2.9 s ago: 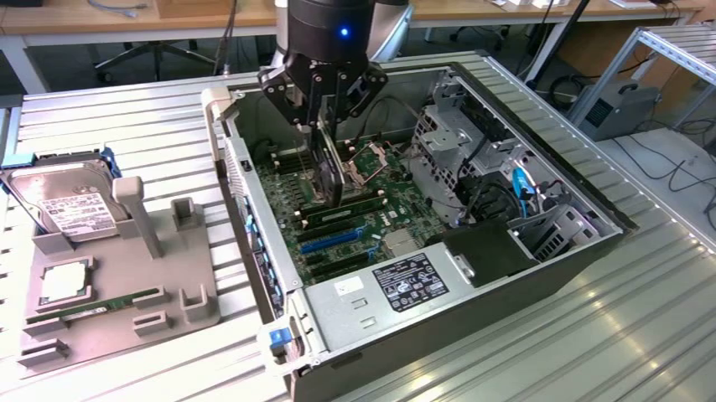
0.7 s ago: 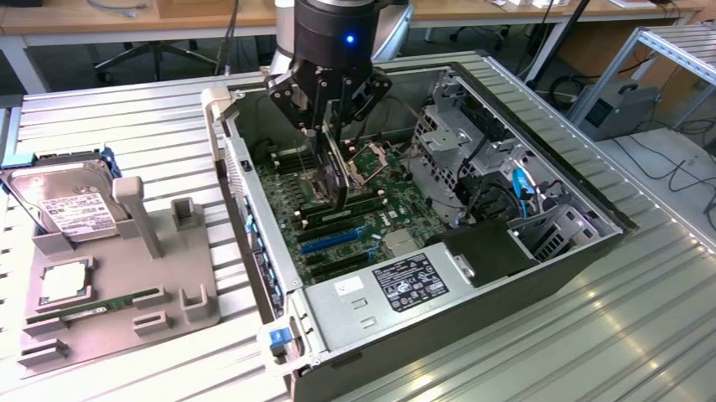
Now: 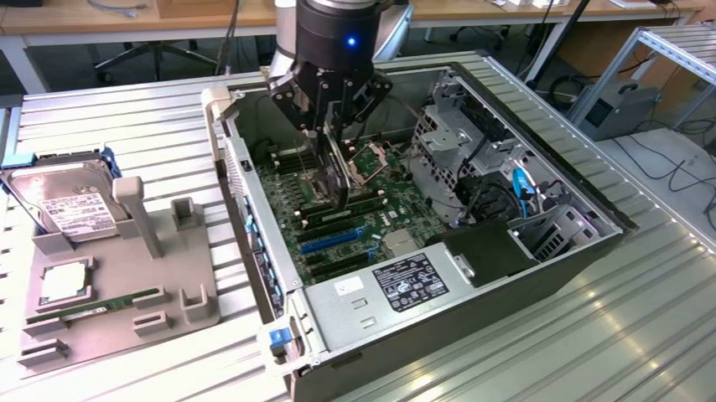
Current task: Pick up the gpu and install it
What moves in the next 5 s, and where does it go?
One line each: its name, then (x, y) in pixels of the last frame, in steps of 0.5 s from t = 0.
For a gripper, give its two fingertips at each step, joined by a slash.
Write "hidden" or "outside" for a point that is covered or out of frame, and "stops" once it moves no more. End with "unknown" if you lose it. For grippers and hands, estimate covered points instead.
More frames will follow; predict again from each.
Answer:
graphics card: (333, 159) (336, 159) (339, 160) (342, 161) (344, 161) (346, 161) (348, 162) (350, 162) (352, 162) stops
gripper: (333, 147)/(320, 149) (335, 148)/(322, 150) (340, 149)/(327, 151) (342, 149)/(330, 151) (344, 149)/(331, 151) (346, 149)/(333, 151) (348, 149)/(335, 151) (349, 149)/(337, 151) (351, 149)/(339, 151) stops

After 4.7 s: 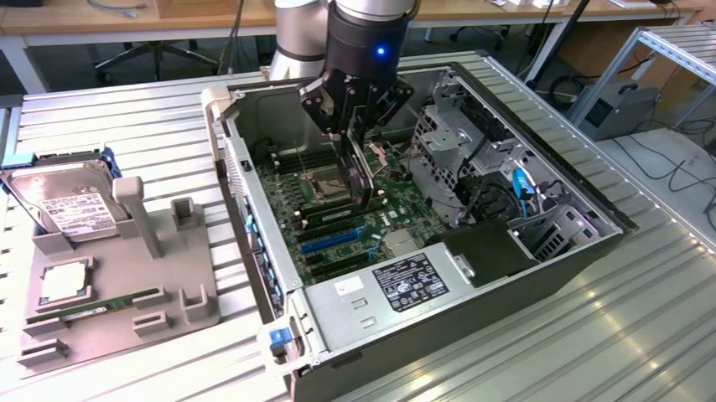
graphics card: (356, 161) (358, 160) (360, 160) (362, 160) (364, 159) (366, 159) (368, 158) (371, 158) stops
gripper: (355, 149)/(342, 151) (357, 149)/(345, 151) (360, 149)/(347, 151) (362, 149)/(350, 151) (364, 149)/(351, 151) (366, 149)/(354, 151) (368, 149)/(356, 151) (371, 148)/(359, 150) stops

